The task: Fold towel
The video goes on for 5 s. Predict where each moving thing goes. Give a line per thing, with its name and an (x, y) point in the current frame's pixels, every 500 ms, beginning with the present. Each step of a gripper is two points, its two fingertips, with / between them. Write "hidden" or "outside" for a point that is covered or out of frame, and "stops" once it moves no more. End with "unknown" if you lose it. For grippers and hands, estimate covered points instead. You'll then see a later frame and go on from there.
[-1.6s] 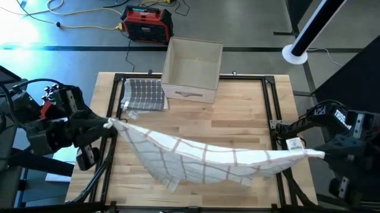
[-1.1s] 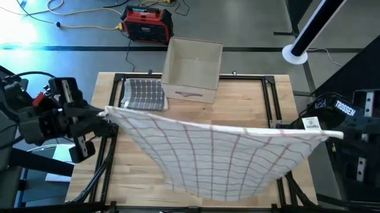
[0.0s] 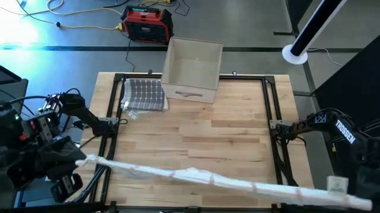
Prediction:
white checked towel: (220, 182) (216, 168) (212, 154) (208, 145) (208, 140) (207, 142) (206, 151) (205, 157) stops
left gripper: (87, 160)/(87, 157) (116, 135)/(116, 132) (146, 110)/(146, 107) (164, 108)/(164, 105) (171, 93)/(171, 91) (169, 98)/(169, 95) (164, 128)/(164, 126) (162, 156)/(162, 154) (162, 172)/(163, 170) (162, 178)/(164, 176) (162, 174)/(165, 168)
right gripper: (359, 205)/(359, 201) (317, 165)/(318, 162) (276, 125)/(277, 122) (261, 111)/(262, 108) (260, 104)/(261, 101) (257, 110)/(258, 108) (252, 133)/(252, 130) (249, 155)/(249, 153) (250, 169)/(249, 167) (250, 176)/(249, 172) (250, 173)/(248, 167)

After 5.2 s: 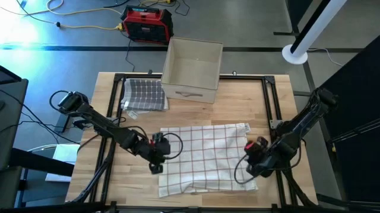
white checked towel: (206, 159) (205, 162) (203, 165) (202, 166) (202, 166) (201, 163) (198, 155) (197, 153) (197, 156) (197, 158) (198, 160)
left gripper: (162, 172)/(166, 165) (159, 166)/(162, 159) (157, 158)/(159, 151) (158, 143)/(160, 137) (161, 138)/(162, 132) (161, 138)/(162, 135) (160, 136)/(161, 134) (158, 143)/(159, 141) (154, 156)/(156, 154) (154, 164)/(155, 161) (154, 170)/(156, 168)
right gripper: (250, 172)/(247, 165) (249, 169)/(246, 162) (248, 164)/(245, 157) (245, 147)/(243, 140) (242, 137)/(241, 131) (239, 136)/(238, 133) (236, 134)/(236, 131) (237, 141)/(236, 138) (239, 154)/(238, 151) (242, 162)/(241, 159) (245, 169)/(243, 166)

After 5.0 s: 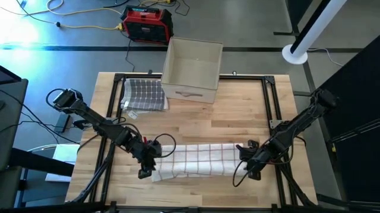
white checked towel: (198, 160) (198, 160) (198, 160) (198, 160) (198, 160) (198, 160) (201, 159) (191, 160) (183, 161) (180, 161) (180, 160)
left gripper: (154, 170)/(156, 168) (154, 173)/(156, 170) (154, 176)/(156, 173) (152, 174)/(155, 169) (148, 170)/(152, 162) (148, 169)/(151, 162) (155, 166)/(156, 162) (158, 165)/(159, 162) (159, 164)/(159, 162) (158, 165)/(159, 162) (155, 160)/(156, 158)
right gripper: (245, 169)/(243, 166) (244, 170)/(242, 168) (243, 172)/(241, 169) (241, 170)/(239, 165) (236, 165)/(233, 158) (231, 166)/(227, 158) (229, 162)/(228, 158) (206, 164)/(205, 161) (175, 165)/(175, 163) (162, 165)/(161, 160) (168, 164)/(166, 157)

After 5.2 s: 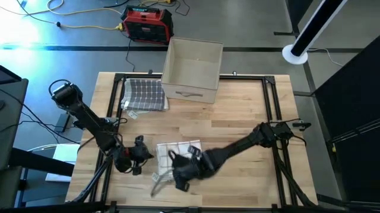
white checked towel: (180, 160) (180, 160) (180, 161) (180, 164) (180, 164) (180, 164) (179, 164) (178, 164) (153, 131) (143, 105) (143, 93)
left gripper: (154, 157)/(154, 156) (167, 155)/(167, 153) (168, 155)/(168, 153) (167, 158)/(167, 156) (171, 154)/(173, 151) (175, 152)/(178, 147) (176, 152)/(178, 149) (177, 153)/(178, 150) (158, 129)/(159, 126) (149, 102)/(150, 99) (152, 86)/(153, 84)
right gripper: (172, 163)/(170, 156) (177, 174)/(179, 169) (184, 176)/(187, 172) (191, 176)/(193, 172) (206, 160)/(207, 158) (219, 147)/(219, 146) (219, 145)/(219, 143) (220, 143)/(220, 141) stops

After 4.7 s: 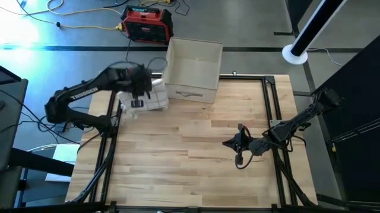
left gripper: (148, 90)/(149, 88) (155, 84)/(156, 81) (157, 84)/(160, 80) (157, 100)/(159, 94) (158, 110)/(159, 104) (158, 110)/(159, 106) (156, 111)/(157, 107) (156, 109)/(158, 105) (160, 104)/(161, 101) (158, 104)/(158, 102) (159, 118)/(159, 116)
right gripper: (222, 144)/(222, 143) (223, 142)/(223, 140) (223, 140)/(223, 139) (223, 140)/(223, 138) (223, 140)/(223, 138) (223, 140)/(223, 138) (223, 140)/(223, 138) (223, 140)/(223, 138) (223, 139)/(223, 138) (222, 139)/(222, 137) (223, 136)/(223, 134)

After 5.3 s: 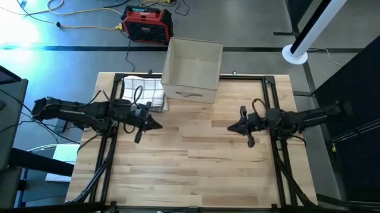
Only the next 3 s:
left gripper: (163, 128)/(163, 126) (158, 127)/(158, 126) (154, 126)/(154, 125) (152, 126)/(152, 125) stops
right gripper: (227, 129)/(227, 127) (232, 123)/(232, 122) (236, 121)/(236, 119) (238, 123)/(238, 121) stops

